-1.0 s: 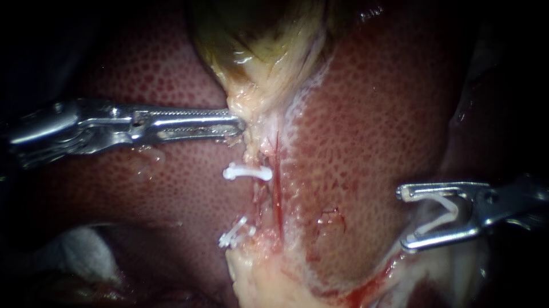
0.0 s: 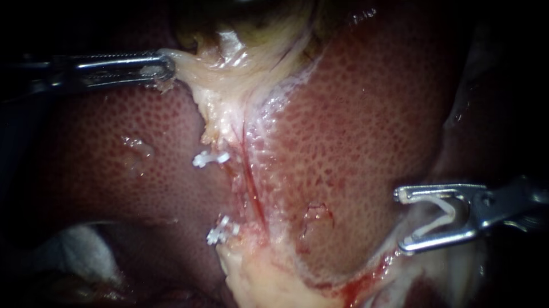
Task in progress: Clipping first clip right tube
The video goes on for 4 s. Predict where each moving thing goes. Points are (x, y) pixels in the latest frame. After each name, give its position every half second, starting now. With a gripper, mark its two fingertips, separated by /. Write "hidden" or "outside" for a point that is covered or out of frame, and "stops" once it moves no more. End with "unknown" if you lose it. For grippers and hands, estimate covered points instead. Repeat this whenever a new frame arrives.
white surgical clip: (433, 212) (395, 207) (330, 204) (282, 206) (274, 199) (266, 220) stops
right gripper: (395, 193)/(399, 247) (360, 186)/(362, 238) (301, 184)/(298, 230) (259, 187)/(252, 228) (256, 181)/(246, 222) (243, 203)/(238, 243) (239, 215)/(235, 247) (236, 226)/(235, 235) (237, 222)/(237, 230)

